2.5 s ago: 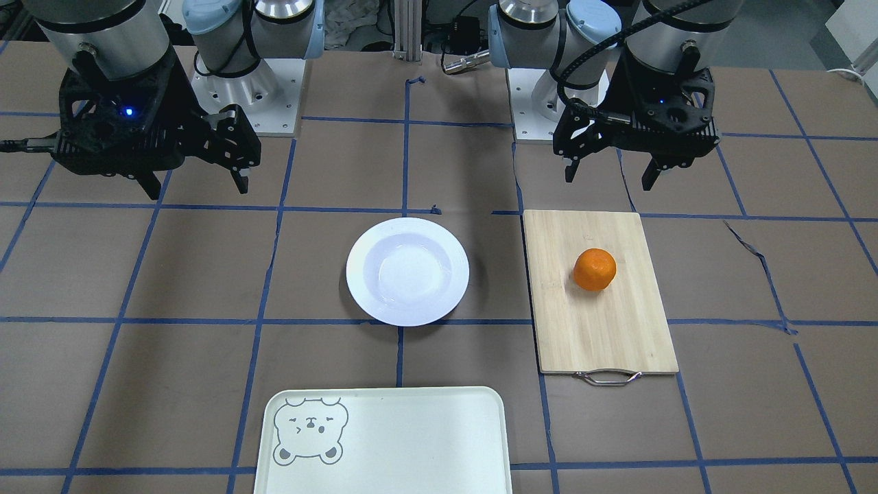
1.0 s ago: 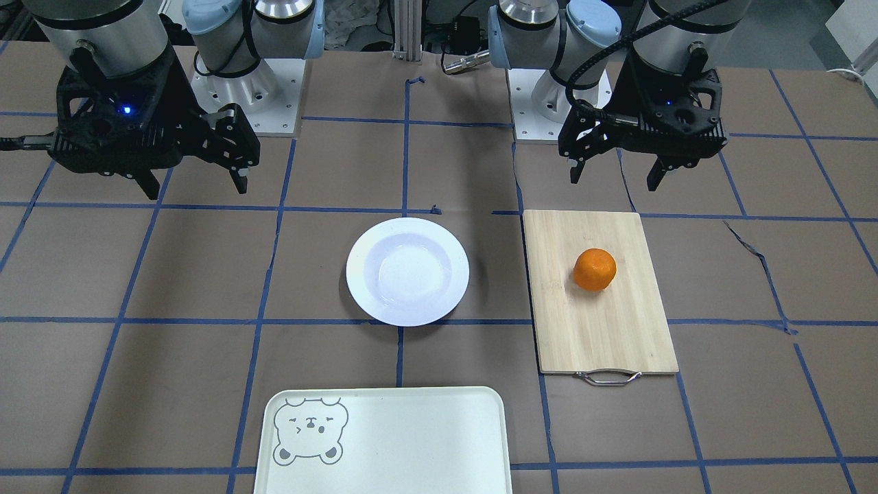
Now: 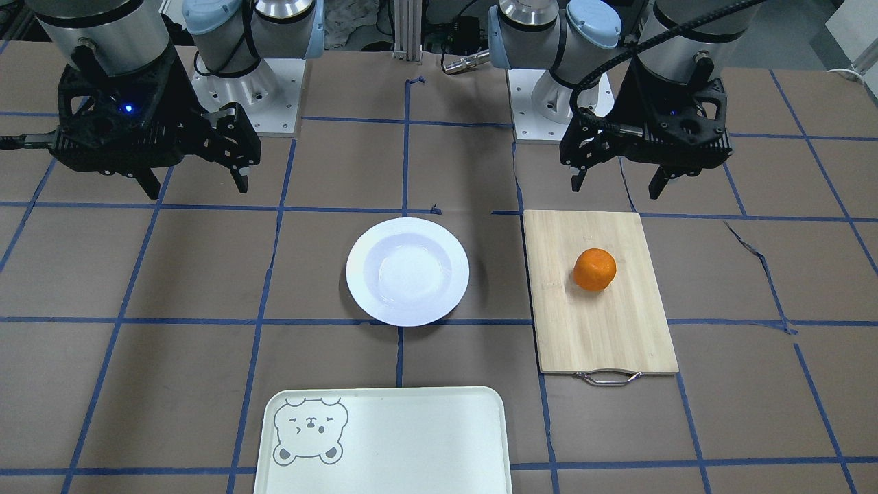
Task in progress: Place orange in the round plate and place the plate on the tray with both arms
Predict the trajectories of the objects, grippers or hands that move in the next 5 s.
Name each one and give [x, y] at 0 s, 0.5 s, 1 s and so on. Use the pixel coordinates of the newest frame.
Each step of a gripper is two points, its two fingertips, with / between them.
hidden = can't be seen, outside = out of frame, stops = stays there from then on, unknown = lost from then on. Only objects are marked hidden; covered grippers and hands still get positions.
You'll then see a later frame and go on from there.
orange: [594, 269] [594, 269] [594, 269] [594, 269] [585, 273] [576, 277] [556, 278] [506, 272] [457, 265] [421, 260] [420, 259]
robot's left gripper: [649, 191]/[578, 185] [635, 206]/[569, 202] [606, 229]/[551, 233] [613, 253]/[563, 257] [620, 267]/[574, 265] [610, 273]/[573, 272] [566, 268]/[530, 276] [484, 247]/[452, 264] [433, 241]/[405, 262] [433, 242]/[398, 268] [469, 254]/[424, 279]

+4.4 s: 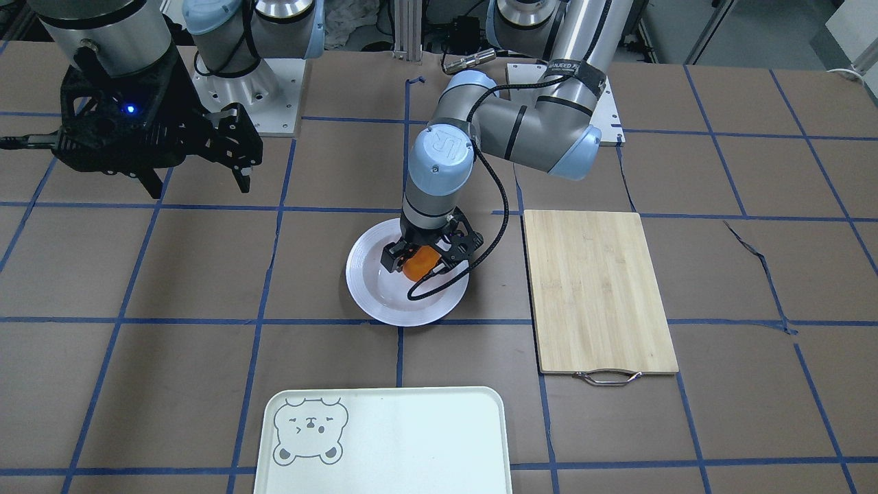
orange: [421, 261] [420, 259] [418, 258] [417, 258] [417, 258] [417, 258] [419, 258] [424, 259] [425, 268] [424, 280] [422, 305]
round white plate: [407, 272] [407, 272] [407, 272] [407, 272] [407, 272] [407, 272] [409, 272] [411, 272] [411, 280] [409, 294] [405, 319]
robot's left gripper: [431, 242]/[400, 266] [449, 254]/[408, 279] [546, 236]/[490, 256] [610, 195]/[538, 193] [597, 170]/[526, 160] [599, 166]/[529, 154] [598, 164]/[528, 152] [594, 157]/[526, 145] [599, 159]/[531, 147] [611, 166]/[540, 155] [610, 164]/[539, 153]
robot's right gripper: [243, 188]/[163, 193] [239, 197]/[159, 202] [264, 245]/[197, 252] [327, 262]/[278, 265] [367, 265]/[327, 269] [385, 266]/[346, 270] [387, 267]/[352, 270] [382, 271]/[364, 272] [379, 272]/[374, 272] [377, 287]/[373, 287] [367, 304]/[364, 305]

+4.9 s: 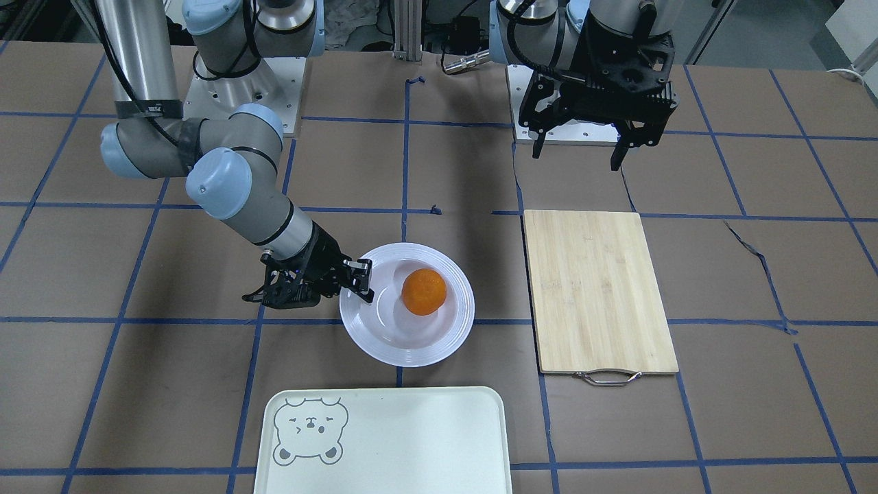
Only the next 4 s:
orange: [424, 291] [411, 370] [405, 419] [404, 451] [407, 458] stops
round white plate: [407, 305] [391, 386] [386, 429] [388, 449] stops
robot's right gripper: [371, 299]/[367, 299] [350, 359]/[347, 359] [346, 448]/[343, 447] [345, 457]/[332, 454] [301, 461]/[255, 452] [258, 351]/[196, 345] [235, 221]/[163, 224] [232, 179]/[158, 182] [228, 184]/[154, 185]

